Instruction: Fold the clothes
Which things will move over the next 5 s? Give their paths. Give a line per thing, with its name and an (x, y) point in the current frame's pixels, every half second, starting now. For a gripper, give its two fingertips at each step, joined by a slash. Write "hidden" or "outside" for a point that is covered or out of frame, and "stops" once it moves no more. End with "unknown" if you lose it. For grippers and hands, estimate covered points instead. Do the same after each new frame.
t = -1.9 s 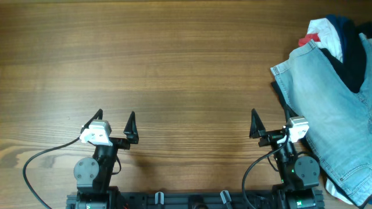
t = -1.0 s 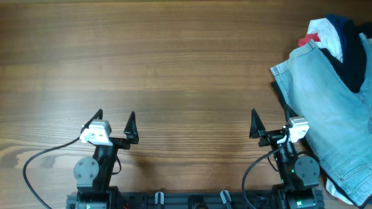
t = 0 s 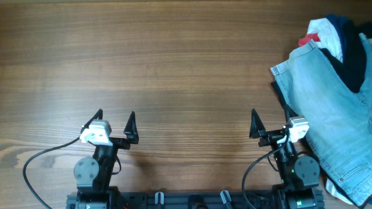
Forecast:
light blue denim shorts: (337, 116) (337, 116) (337, 116) (337, 116) (337, 116) (337, 116) (337, 115) (319, 110) (284, 98) (276, 96) (276, 96)
black garment: (346, 119) (346, 119) (346, 119) (346, 119) (346, 119) (346, 119) (346, 119) (343, 116) (326, 108) (323, 106) (323, 106)
white, red and navy garment: (325, 37) (325, 37) (325, 37) (325, 37) (325, 37) (325, 37) (325, 37) (320, 39) (288, 37) (280, 37) (280, 37)
robot's left gripper: (102, 110)/(132, 113) (104, 111)/(131, 112) (103, 111)/(130, 110) (103, 112)/(131, 103) (104, 113)/(132, 104) (104, 113)/(132, 104) (104, 113)/(132, 104) (104, 113)/(132, 104) (104, 114)/(132, 104) (107, 112)/(134, 104) (155, 123)/(181, 120)
robot's right gripper: (254, 110)/(283, 105) (251, 112)/(277, 107) (248, 110)/(274, 108) (244, 97)/(272, 97) (286, 107)/(312, 118) (297, 109)/(312, 116) (304, 114)/(305, 115) (273, 87)/(273, 87) (208, 62)/(214, 60) (241, 83)/(263, 87) (251, 103)/(275, 106)

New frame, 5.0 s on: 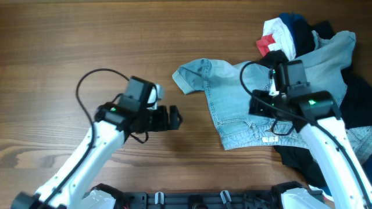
light blue denim shorts: (276, 96) (276, 96) (276, 96) (261, 96) (255, 96) (254, 97) (209, 102) (164, 107) stops
black garment: (323, 106) (323, 106) (323, 106) (318, 105) (317, 105) (317, 105) (312, 103) (308, 102) stops
white, red and navy garment: (280, 37) (280, 37) (280, 37) (273, 38) (270, 38) (270, 38) (268, 39) stops
pale grey patterned garment: (350, 146) (350, 146) (350, 146) (340, 147) (337, 147) stops
robot's left gripper: (155, 123)/(181, 120) (122, 124)/(146, 110) (118, 125)/(141, 110) (118, 125)/(141, 110) (129, 122)/(153, 108) (173, 122)/(196, 119) (144, 116)/(144, 116) (98, 131)/(117, 110) (127, 68)/(147, 57) (129, 67)/(151, 55) (162, 53)/(162, 53)
robot's right gripper: (251, 103)/(275, 106) (218, 138)/(239, 137) (228, 135)/(229, 135) (186, 123)/(189, 122) (220, 105)/(240, 105) (272, 100)/(291, 108) (271, 100)/(291, 107) (268, 100)/(288, 107) (249, 97)/(269, 100) stops

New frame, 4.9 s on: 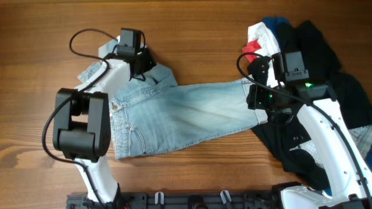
light blue denim shorts: (164, 107) (177, 103) (177, 103) (178, 102) (180, 99) (184, 96) (178, 96) (163, 96) (151, 96) stops
black garment: (308, 102) (308, 102) (308, 102) (308, 102) (308, 102) (308, 102) (307, 101) (304, 101) (304, 100) (317, 99) (329, 102)
white, red and navy garment: (265, 41) (265, 41) (265, 41) (265, 41) (265, 41) (265, 41) (265, 41) (265, 41) (269, 41) (293, 42) (316, 44)
pale grey patterned garment: (335, 148) (335, 148) (335, 148) (335, 148) (335, 148) (335, 148) (335, 148) (335, 148) (336, 149) (344, 156) (351, 164)
robot's left gripper: (151, 61)/(151, 61) (133, 63)/(160, 62) (118, 110)/(145, 101) (120, 121)/(146, 112) (122, 118)/(148, 109) (128, 112)/(144, 106) (123, 108)/(126, 107) (106, 109)/(124, 98) (111, 113)/(136, 100) (111, 118)/(136, 105) (107, 127)/(131, 111)
robot's right gripper: (248, 100)/(269, 102) (247, 100)/(268, 102) (222, 73)/(241, 71) (204, 69)/(219, 69) (234, 39)/(243, 41) (241, 79)/(267, 84) (252, 82)/(281, 88) (265, 89)/(265, 89) (268, 94)/(268, 94) (324, 96)/(324, 96) (282, 62)/(294, 70)

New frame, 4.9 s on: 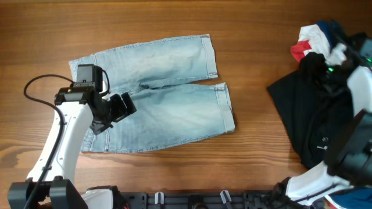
light blue denim shorts: (151, 96) (151, 96) (151, 96) (151, 96) (151, 96) (151, 96) (151, 95) (152, 93) (158, 86) (152, 87) (149, 83)
robot's left gripper: (110, 125)/(134, 110) (82, 144)/(100, 120) (84, 161)/(94, 136) (89, 155)/(94, 141) (91, 148)/(92, 147) (91, 148)/(92, 147) (91, 148)/(92, 147) (88, 142)/(88, 142) (79, 130)/(79, 130) (71, 108)/(71, 108) (72, 92)/(72, 91)
robot's right gripper: (296, 67)/(306, 76) (246, 90)/(260, 93) (235, 104)/(250, 107) (235, 106)/(251, 109) (231, 123)/(249, 128) (222, 130)/(236, 136) (228, 133)/(228, 133) (241, 116)/(241, 116) (247, 79)/(248, 79) (224, 55)/(225, 55) (218, 42)/(218, 42)

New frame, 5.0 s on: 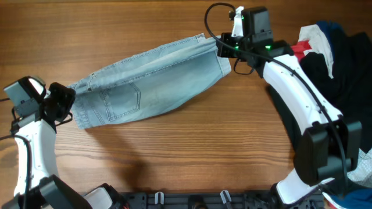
light blue denim shorts: (149, 83) (148, 83) (146, 83) (145, 83) (145, 83) (148, 84) (162, 89) (169, 92) (174, 93) (174, 93) (180, 98)
robot's left gripper: (72, 92)/(72, 91) (65, 89)/(67, 85) (73, 115)/(83, 91) (77, 128)/(89, 104) (75, 136)/(89, 112) (75, 137)/(89, 112) (75, 137)/(89, 113) (76, 125)/(90, 101) (91, 101)/(110, 85) (100, 99)/(113, 88) (112, 98)/(112, 98)
robot's right gripper: (218, 42)/(218, 42) (209, 39)/(215, 39) (210, 55)/(235, 57) (206, 75)/(229, 78) (206, 71)/(220, 74) (209, 72)/(222, 75) (227, 89)/(228, 89) (244, 98)/(258, 101) (245, 82)/(266, 86) (239, 84)/(260, 89) (236, 84)/(253, 87)

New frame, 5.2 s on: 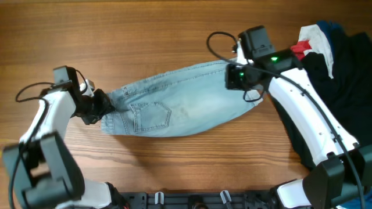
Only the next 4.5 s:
light blue denim shorts: (183, 100) (170, 98) (157, 97) (156, 96) (170, 96) (179, 93) (181, 89) stops
robot's left gripper: (112, 110)/(113, 109) (102, 88)/(103, 88) (97, 77)/(98, 76) (97, 76)/(98, 75) (129, 69)/(130, 68) (159, 71)/(160, 70) (173, 62)/(174, 61) (179, 68)/(190, 61) (167, 75)/(179, 67) (153, 92)/(163, 88)
robot's right gripper: (227, 82)/(229, 82) (176, 108)/(176, 108) (144, 125)/(144, 125) (177, 103)/(177, 103) (228, 105)/(228, 105) (226, 108)/(226, 108) (225, 109)/(225, 109) (217, 113)/(217, 113) (228, 125)/(232, 126) (210, 99)/(215, 99)

